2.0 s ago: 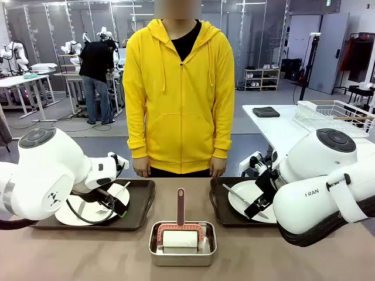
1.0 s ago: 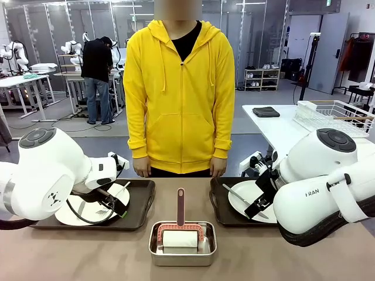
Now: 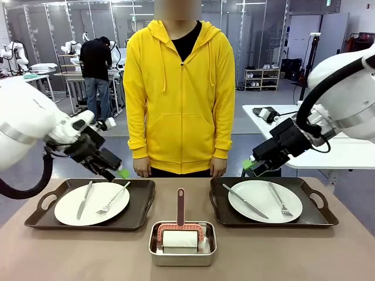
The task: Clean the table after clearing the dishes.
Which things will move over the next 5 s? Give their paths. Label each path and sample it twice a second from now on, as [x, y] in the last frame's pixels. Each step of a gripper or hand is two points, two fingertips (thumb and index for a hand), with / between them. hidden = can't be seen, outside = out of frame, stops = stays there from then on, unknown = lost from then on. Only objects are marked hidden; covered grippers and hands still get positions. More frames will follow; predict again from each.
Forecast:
dark brown tray: [94, 204] [94, 204] [94, 204] [94, 204] [94, 204] [94, 204] [94, 204] [94, 204] [124, 179] [208, 144] [254, 124]
white plate: [92, 204] [92, 204] [92, 204] [92, 204] [92, 204] [92, 204] [92, 204] [92, 204] [121, 177] [207, 142] [254, 123]
silver knife: [84, 201] [84, 201] [84, 201] [84, 201] [84, 201] [84, 201] [84, 201] [84, 201] [111, 177] [197, 143] [251, 125]
silver fork: [112, 200] [112, 200] [112, 200] [112, 200] [112, 200] [112, 200] [112, 200] [112, 200] [140, 174] [216, 138] [253, 119]
hand on the left: [149, 173]/[146, 177] [149, 173]/[146, 177] [149, 173]/[146, 177] [150, 173]/[146, 177] [150, 171]/[147, 175] [131, 167]/[126, 171] [73, 176]/[67, 181] [63, 187]/[53, 189] [83, 169]/[73, 172] [167, 145]/[159, 151] [243, 132]/[237, 139]
hand on the right: [212, 173]/[214, 177] [212, 173]/[214, 177] [212, 173]/[214, 177] [211, 173]/[214, 177] [209, 174]/[212, 177] [189, 166]/[190, 172] [159, 179]/[163, 186] [151, 187]/[156, 191] [171, 165]/[176, 169] [222, 130]/[228, 132] [238, 114]/[243, 114]
robot's left gripper: [126, 177]/[114, 179] [86, 159]/[90, 176] [16, 151]/[28, 169] outside outside outside outside outside outside outside outside
robot's right gripper: [255, 174]/[244, 167] [274, 170]/[272, 150] [338, 157]/[342, 134] outside outside stops

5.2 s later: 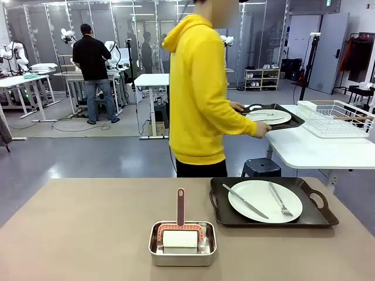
dark brown tray: [267, 118] [277, 123] [280, 127] [284, 127] stops
white plate: [268, 117] [276, 122] [281, 126] stops
silver knife: [268, 120] [275, 125] [279, 128] [282, 129] [282, 129] [282, 129] [279, 124] [278, 115] [278, 103] [282, 94] [281, 94]
silver fork: [263, 114] [271, 119] [277, 123] stops
dark grey cloth: hidden [266, 112] [266, 112] [266, 112] [266, 112] [266, 111] [269, 99] [276, 95] [284, 96] [285, 90] [283, 99]
hand on the left: [271, 128]/[265, 134] [282, 132]/[277, 138] [285, 133]/[279, 139] [275, 137]/[271, 143] [267, 139]/[263, 145] [278, 130]/[275, 133] [281, 120]/[276, 124] [281, 109]/[275, 115] [280, 98]/[277, 105] [278, 96]/[275, 103] [281, 96]/[278, 103]
hand on the right: [241, 109]/[244, 109] outside outside [258, 112]/[262, 112] [261, 110]/[266, 109] [261, 108]/[268, 107] [263, 95]/[269, 94] [268, 89]/[275, 89] [275, 91]/[282, 91] [275, 84]/[283, 85] [276, 92]/[283, 94]
robot's left gripper: outside [59, 124]/[56, 129] [120, 139]/[118, 134] [132, 153]/[133, 146] [132, 154]/[133, 148] [144, 159]/[145, 152] [166, 172]/[169, 165] [174, 177]/[177, 172] [178, 189]/[181, 184] [179, 201]/[181, 197] [182, 214]/[184, 209]

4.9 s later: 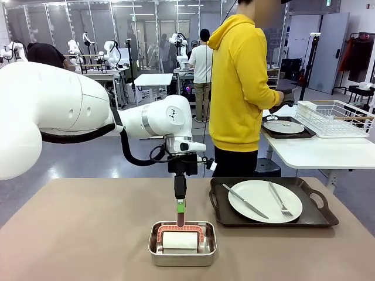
pink lint roller: [180, 230] [180, 231] [180, 232] [179, 229] [174, 209] [152, 178] [127, 173] [129, 181] [131, 189] [132, 196] [131, 203]
silver knife: [281, 94] [279, 95] [290, 88] [303, 101] [308, 107] stops
silver fork: [279, 124] [279, 124] [279, 124] [279, 124] [279, 124] [279, 124] [280, 120] [281, 110] [282, 100] [282, 95] [283, 91]
dark grey cloth: [282, 99] [283, 97] [275, 91] [266, 97] [262, 100] hidden hidden hidden [285, 93] [283, 96] [280, 94]
hand on the left: [282, 95]/[279, 103] [277, 97]/[274, 104] [285, 95]/[284, 101] [303, 97]/[302, 102] [301, 106]/[299, 111] [282, 120]/[278, 124] [274, 119]/[270, 122] [278, 109]/[274, 114] [282, 100]/[278, 106] [282, 96]/[279, 103] [282, 93]/[280, 99]
hand on the right: [276, 93]/[284, 95] [274, 90]/[282, 92] [270, 88]/[276, 89] outside outside outside outside outside [277, 88]/[285, 89] [276, 91]/[283, 93] [274, 89]/[281, 91]
robot's left gripper: [182, 213]/[184, 208] [182, 215]/[184, 210] [182, 215]/[182, 213] [181, 214]/[182, 213] [176, 192]/[176, 191] [147, 154]/[143, 155] [117, 164]/[112, 167] [124, 184]/[119, 186] [124, 179]/[120, 181] [125, 185]/[120, 188] [125, 194]/[121, 197]

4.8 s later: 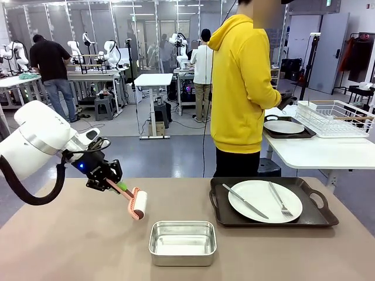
pink lint roller: [132, 200] [130, 208] [115, 208] [80, 210] [48, 210] [30, 210] [25, 203] [27, 193] [28, 191] [27, 192] [29, 188]
silver fork: [281, 94] [285, 87] [282, 93] [285, 90] [285, 90] [280, 93] [287, 82] [308, 78] [320, 92] [318, 102] [317, 104]
dark grey cloth: [282, 100] [278, 84] [281, 100] [281, 92] [281, 92] [281, 99] [274, 96] [268, 99] [262, 103] [261, 105] [261, 116]
hand on the left: [281, 95]/[278, 102] [285, 89]/[283, 94] [282, 95]/[279, 102] [286, 90]/[284, 97] [285, 90]/[283, 97] [279, 94]/[276, 101] [283, 86]/[283, 91] [307, 80]/[307, 85] [322, 91]/[322, 96] [320, 102]/[318, 108] [302, 120]/[298, 127]
hand on the right: [275, 94]/[282, 97] [272, 81]/[279, 81] [275, 94]/[282, 97] [274, 87]/[282, 89] [274, 87]/[282, 89] [274, 93]/[282, 95] outside outside outside outside outside
robot's left gripper: [125, 189]/[120, 192] [121, 198]/[118, 201] [105, 200]/[101, 203] [73, 201]/[70, 204] [34, 202]/[31, 205] [18, 201]/[14, 204] [13, 196]/[8, 199] [21, 179]/[15, 181] stops

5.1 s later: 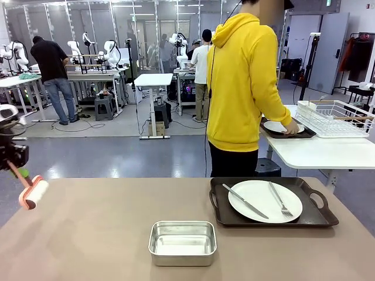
pink lint roller: [29, 187] [92, 161] [122, 177] [138, 187] [147, 193] [162, 205] [175, 212] [179, 220] [179, 225] stops
white plate: [284, 126] [285, 124] [282, 110] [282, 109] [286, 110] [283, 106] [290, 108] [286, 105] [294, 105] [312, 101] [346, 93]
dark grey cloth: [260, 121] [264, 122] [280, 94] [278, 98] [277, 104] [291, 101] [285, 102] [295, 101] [287, 99] [281, 96] [270, 95]
hand on the left: [295, 127]/[291, 133] [292, 124]/[286, 130] [290, 105]/[285, 112] [287, 103]/[283, 110] [288, 102]/[285, 109] [286, 99]/[284, 106] [290, 102]/[287, 109] [288, 98]/[284, 106] [291, 101]/[288, 108] [311, 97]/[308, 104] [350, 82]/[348, 91]
hand on the right: outside outside [274, 92]/[281, 93] [272, 95]/[279, 97] [272, 100]/[279, 102] [284, 97]/[291, 98] [279, 98]/[287, 100] [288, 97]/[296, 98] [281, 96]/[288, 96] [274, 93]/[282, 93] [265, 90]/[272, 93]
robot's left gripper: [25, 175]/[19, 177] [87, 150]/[83, 148] [119, 165]/[118, 161] [144, 179]/[144, 174] [144, 180]/[144, 175] [160, 191]/[160, 186] [176, 199]/[177, 195] [179, 208]/[180, 204] [179, 214]/[180, 210] stops

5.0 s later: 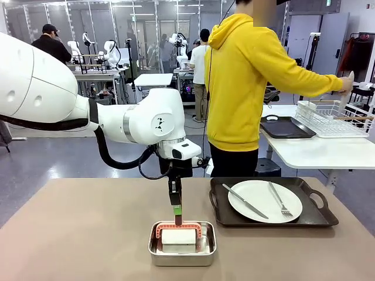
white plate: [346, 93] [341, 102] [343, 105] stops
dark grey cloth: [270, 95] [264, 97] [260, 99] [264, 104] [269, 106] [268, 109] [267, 111] stops
hand on the left: [350, 82]/[348, 91] [354, 88]/[352, 97] [360, 94]/[360, 102] [320, 111]/[314, 120] [273, 139]/[268, 145] [263, 144]/[256, 149] [253, 149]/[243, 152] [249, 150]/[239, 153] [254, 146]/[245, 149] [226, 152]/[221, 156] [162, 165]/[158, 169]
hand on the right: [265, 90]/[272, 93] outside outside outside [262, 99]/[268, 102] outside outside outside outside [242, 140]/[242, 145] [219, 156]/[220, 160]
robot's left gripper: [179, 214]/[180, 209] [176, 214]/[177, 204] [177, 206]/[179, 191] [174, 185]/[176, 169] [174, 185]/[176, 168] [174, 185]/[176, 168] [174, 185]/[176, 168] [174, 185]/[176, 168] [164, 165]/[162, 155] [95, 146]/[97, 151] [11, 161]/[19, 179]

